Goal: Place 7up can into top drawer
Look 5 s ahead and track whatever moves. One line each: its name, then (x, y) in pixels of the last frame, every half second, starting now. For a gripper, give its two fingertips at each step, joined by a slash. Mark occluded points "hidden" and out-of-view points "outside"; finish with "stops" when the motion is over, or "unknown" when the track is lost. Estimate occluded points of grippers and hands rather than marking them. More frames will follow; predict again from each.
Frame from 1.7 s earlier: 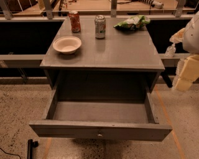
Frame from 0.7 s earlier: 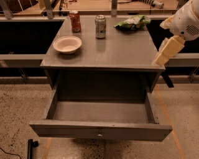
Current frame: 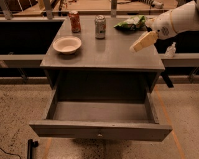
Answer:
silver 7up can: (100, 27) (100, 27) (100, 27) (100, 27) (100, 27) (99, 27) (99, 27) (99, 27) (107, 28) (115, 30) (117, 34)
robot gripper: (132, 51)/(132, 47) (129, 50)/(129, 46) (120, 46)/(122, 42) (109, 42)/(112, 37) (101, 38)/(105, 33) (96, 34)/(100, 28) (90, 30)/(95, 24) (92, 31)/(95, 27) (100, 32)/(103, 28) (107, 34)/(111, 29) (108, 38)/(112, 33)

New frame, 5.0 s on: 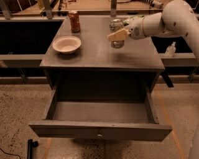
silver 7up can: (117, 34) (116, 37) (114, 49) (111, 65) (109, 73) (104, 79) (97, 89) (91, 96) (87, 98) stops
robot gripper: (108, 38)/(112, 33) (107, 41)/(111, 36) (105, 54)/(109, 46) (102, 72)/(107, 61) (100, 80)/(104, 68) (95, 87)/(99, 75) (90, 97)/(93, 85) (85, 105)/(88, 92) (81, 105)/(85, 93) (82, 103)/(87, 90) (89, 101)/(97, 83)

